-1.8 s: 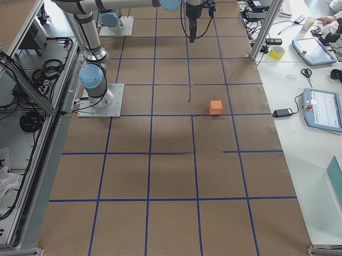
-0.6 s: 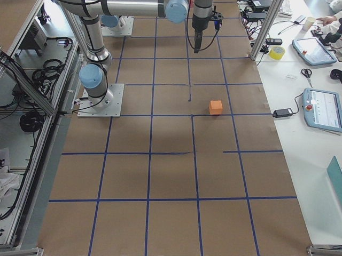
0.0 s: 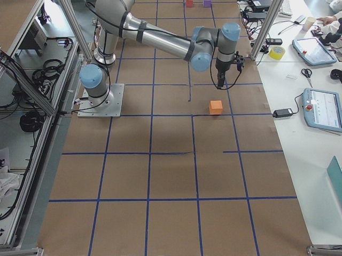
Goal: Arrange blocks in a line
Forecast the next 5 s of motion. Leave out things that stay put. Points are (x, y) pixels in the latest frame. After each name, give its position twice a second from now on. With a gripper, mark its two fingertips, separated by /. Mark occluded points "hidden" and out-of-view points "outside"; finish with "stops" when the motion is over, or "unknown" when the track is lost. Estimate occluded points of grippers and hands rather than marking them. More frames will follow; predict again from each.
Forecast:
orange block: (215, 107) (215, 107) (215, 106) (217, 93) (214, 77) (209, 59) (206, 49) (205, 51) stops
robot's right gripper: (219, 77)/(218, 88) (220, 97)/(221, 108) (217, 102)/(218, 112) (218, 94)/(219, 100) (217, 66)/(218, 72) (208, 49)/(208, 54) (207, 46)/(207, 51) (206, 48)/(206, 53) (205, 49)/(206, 54) (205, 48)/(206, 54) (207, 41)/(207, 50)

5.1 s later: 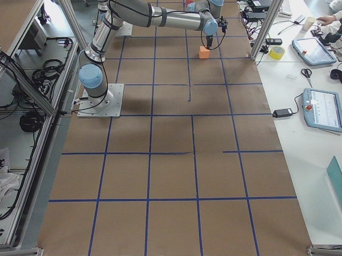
orange block: (204, 52) (204, 52) (204, 52) (204, 52) (204, 52) (204, 52) (204, 46) (204, 41) (204, 37) hidden hidden
robot's left gripper: outside outside (198, 9)/(198, 16) (205, 30)/(207, 38) (204, 42)/(206, 50) (204, 46)/(206, 54) (203, 47)/(205, 55) (203, 47)/(204, 51) (202, 29)/(204, 33) (200, 6)/(203, 9) outside
robot's right gripper: (208, 39)/(208, 49) (211, 40)/(212, 51) (196, 33)/(198, 45) (188, 36)/(189, 47) stops

